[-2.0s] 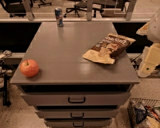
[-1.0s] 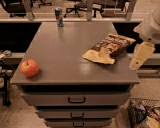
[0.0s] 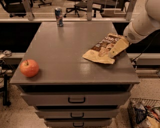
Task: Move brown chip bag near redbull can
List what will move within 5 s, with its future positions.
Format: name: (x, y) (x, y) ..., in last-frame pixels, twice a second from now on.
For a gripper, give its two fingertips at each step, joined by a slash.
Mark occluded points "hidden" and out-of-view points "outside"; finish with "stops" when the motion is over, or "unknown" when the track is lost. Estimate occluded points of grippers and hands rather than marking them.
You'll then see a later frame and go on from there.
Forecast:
brown chip bag: (109, 49) (109, 49) (109, 49) (108, 48) (108, 48) (108, 47) (108, 47) (108, 47) (108, 47) (109, 47) (113, 47)
robot gripper with yellow fingers: (110, 56)/(126, 31) (103, 54)/(123, 34) (99, 55)/(121, 37) (98, 54)/(120, 38) (98, 54)/(120, 40) (99, 53)/(120, 39) (99, 53)/(120, 39) (99, 53)/(120, 39) (99, 53)/(120, 39) (100, 51)/(122, 38) (103, 45)/(128, 36)

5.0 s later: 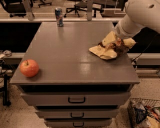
brown chip bag: (113, 47) (113, 47) (113, 47) (113, 47) (113, 47) (112, 47) (112, 47) (113, 45) (114, 43) (111, 36) (109, 29)
robot gripper with yellow fingers: (103, 45)/(128, 36) (106, 39)/(129, 32) (110, 39)/(123, 35) (104, 40)/(133, 35) (100, 43)/(134, 37) (104, 45)/(130, 40) (106, 46)/(127, 41) (109, 45)/(119, 42) (110, 42)/(118, 40) (109, 35)/(116, 33) (107, 27)/(114, 25)

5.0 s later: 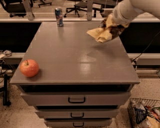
brown chip bag: (109, 29) (90, 22) (80, 20) (74, 21) (72, 22) (69, 24) (68, 24) (67, 24) (67, 24) (68, 25) (70, 24)
robot gripper with yellow fingers: (107, 27)/(114, 25) (90, 21)/(96, 20) (80, 20)/(86, 18) (74, 20)/(79, 19) (72, 21)/(77, 20) (69, 22)/(75, 21) (67, 23)/(72, 21) (66, 23)/(71, 21) (61, 23)/(74, 20) (59, 20)/(79, 18) (65, 16)/(84, 13)

